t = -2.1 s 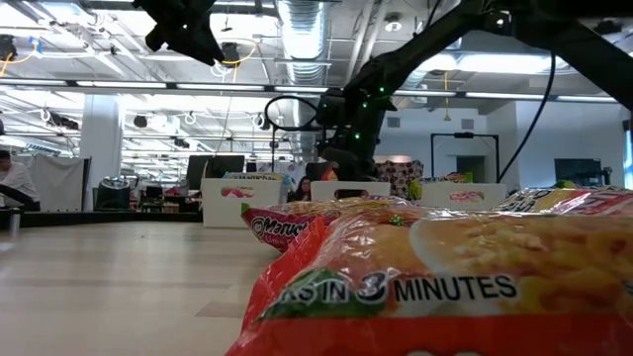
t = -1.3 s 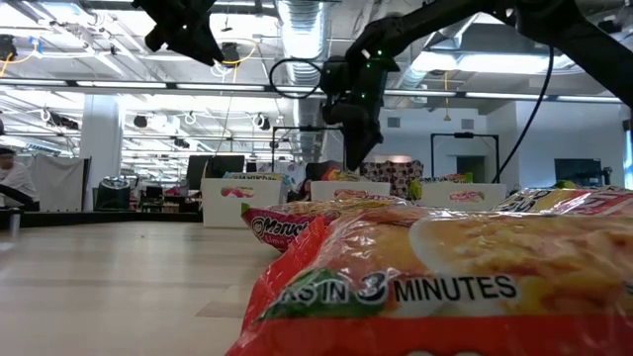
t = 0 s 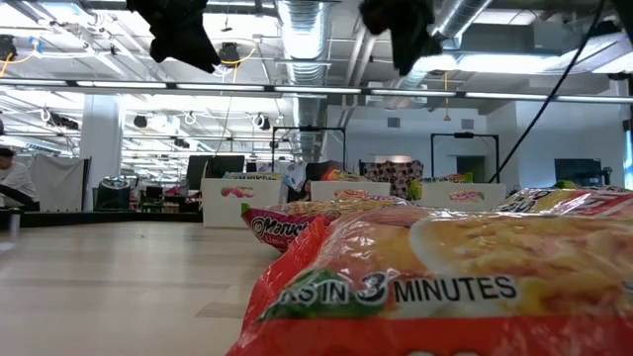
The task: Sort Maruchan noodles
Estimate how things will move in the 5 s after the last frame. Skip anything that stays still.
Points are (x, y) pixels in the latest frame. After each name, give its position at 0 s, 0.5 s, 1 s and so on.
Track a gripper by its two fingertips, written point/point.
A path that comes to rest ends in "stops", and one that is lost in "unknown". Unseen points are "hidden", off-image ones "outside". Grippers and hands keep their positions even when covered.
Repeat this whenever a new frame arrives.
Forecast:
pink Maruchan noodle packet: (328, 223) (328, 223) (328, 223) (328, 223) (328, 223) (322, 222) (325, 211) (352, 203) (383, 161) (405, 138) (425, 141)
yellow and red noodle packet: (572, 212) (572, 212) (572, 212) (572, 212) (572, 212) (571, 212) (558, 212) stops
robot's left gripper: (214, 70)/(219, 64) (217, 66)/(220, 58) (218, 65)/(220, 57) (216, 64)/(217, 56) (209, 70)/(210, 62) (208, 71)/(208, 63) (207, 72)/(207, 64) (207, 73)/(207, 64) stops
robot's right gripper: (399, 71)/(405, 79) (466, 53)/(476, 61) (497, 70)/(510, 81) (412, 94)/(433, 120) (385, 170)/(411, 195) (391, 214)/(419, 237) (394, 231)/(402, 237) (383, 204)/(383, 205) (410, 134)/(410, 134) (425, 125)/(425, 125) (438, 126)/(438, 126)

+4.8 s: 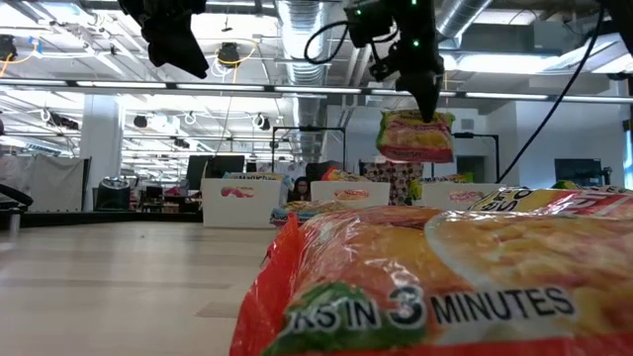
pink Maruchan noodle packet: (415, 136) (438, 149) (445, 160) (449, 169) (456, 172) (458, 181) (458, 187) (458, 192) (456, 196) stops
robot's left gripper: (206, 76)/(207, 69) (205, 78)/(207, 74) (217, 67)/(220, 64) (217, 67)/(220, 65) (217, 67)/(220, 65) (217, 68)/(220, 65) (216, 68)/(220, 65) (217, 67)/(222, 63) stops
robot's right gripper: (430, 122)/(430, 122) (448, 130)/(448, 130) (461, 148)/(461, 148) (460, 154)/(460, 154) (468, 155)/(468, 155) (468, 156)/(467, 154) (464, 148)/(466, 150) (466, 179)/(469, 180) (460, 198)/(464, 198) (458, 199)/(461, 199) (449, 173)/(452, 173)

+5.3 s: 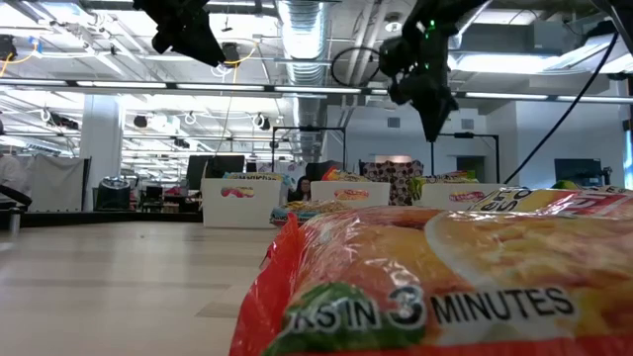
blue Maruchan noodle packet: (313, 216) (313, 216) (313, 216) (313, 216) (313, 216) (313, 216) (317, 216) (339, 214) (353, 208) (341, 199) (319, 196)
robot's left gripper: (218, 64)/(224, 60) (215, 80)/(220, 76) (238, 114)/(242, 100) (245, 153)/(257, 138) (262, 173)/(278, 160) (275, 183)/(293, 172) (285, 211)/(304, 200) (294, 234)/(313, 223) (303, 237)/(303, 237) (317, 192)/(317, 191) (301, 159)/(301, 159)
robot's right gripper: (431, 142)/(434, 143) (426, 106)/(429, 108) (427, 61)/(432, 65) (435, 30)/(440, 35) (437, 31)/(439, 37) (438, 33)/(437, 38) (438, 35)/(436, 40) stops

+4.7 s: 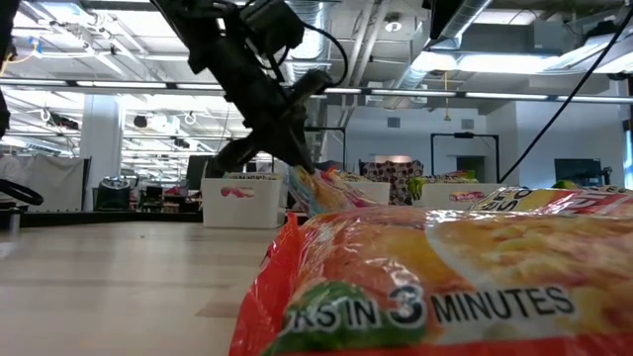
blue Maruchan noodle packet: (331, 196) (312, 200) (302, 219) (302, 219) (302, 219) (302, 219) (302, 219) (302, 219) (303, 217) (302, 213) (298, 206)
robot's left gripper: (313, 173)/(313, 173) (294, 165)/(294, 165) (274, 153)/(274, 153) (277, 145)/(278, 144) (278, 137)/(288, 118) (266, 142)/(281, 122) (256, 176)/(276, 159) (264, 206)/(284, 188) (276, 239)/(299, 222) (287, 240)/(289, 239) (304, 191)/(304, 191)
robot's right gripper: (436, 37)/(434, 42) (436, 37)/(434, 42) (426, 35)/(425, 39) (418, 32)/(420, 37) (417, 33)/(420, 39) (415, 42)/(419, 47) stops

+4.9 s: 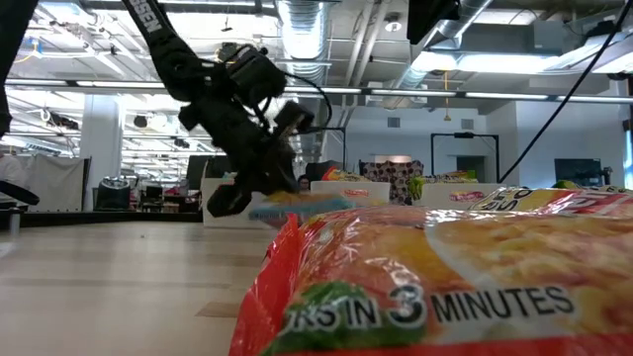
blue Maruchan noodle packet: (302, 210) (284, 190) (267, 171) (251, 158) (245, 169) (249, 173) (253, 177) stops
robot's left gripper: (304, 207)/(304, 207) (287, 136)/(287, 136) (250, 126)/(250, 126) (238, 148)/(238, 148) (231, 156)/(231, 156) (240, 174)/(240, 174) (240, 175)/(245, 170) (239, 172)/(247, 160) (236, 163)/(242, 151) (241, 125)/(246, 112) (205, 158)/(214, 150)
robot's right gripper: (410, 41)/(414, 47) (407, 42)/(410, 47) (401, 41)/(405, 46) (399, 47)/(404, 51) (398, 68)/(403, 71) stops

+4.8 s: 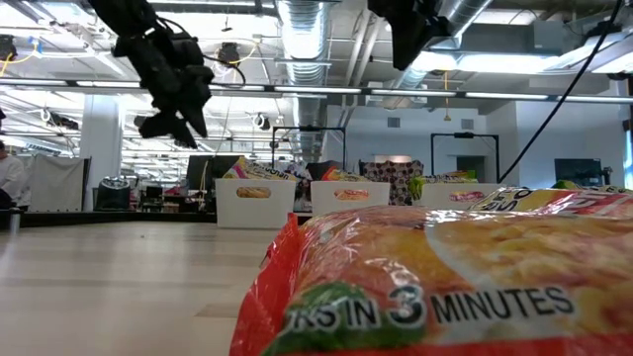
robot's left gripper: (199, 144)/(207, 135) (214, 168)/(223, 161) (226, 178)/(235, 170) (230, 183)/(240, 175) (234, 194)/(245, 185) (222, 196)/(233, 189) (228, 183)/(238, 174) (217, 164)/(227, 157) (224, 133)/(233, 121) (234, 115)/(241, 100) (245, 99)/(249, 81)
robot's right gripper: (396, 70)/(402, 73) (394, 69)/(399, 72) (394, 69)/(399, 72) (394, 69)/(399, 72) (394, 69)/(399, 72) (394, 69)/(400, 72) (397, 70)/(402, 73) (397, 70)/(402, 73) (427, 56)/(431, 60) (445, 18)/(448, 27) (512, 41)/(511, 57)

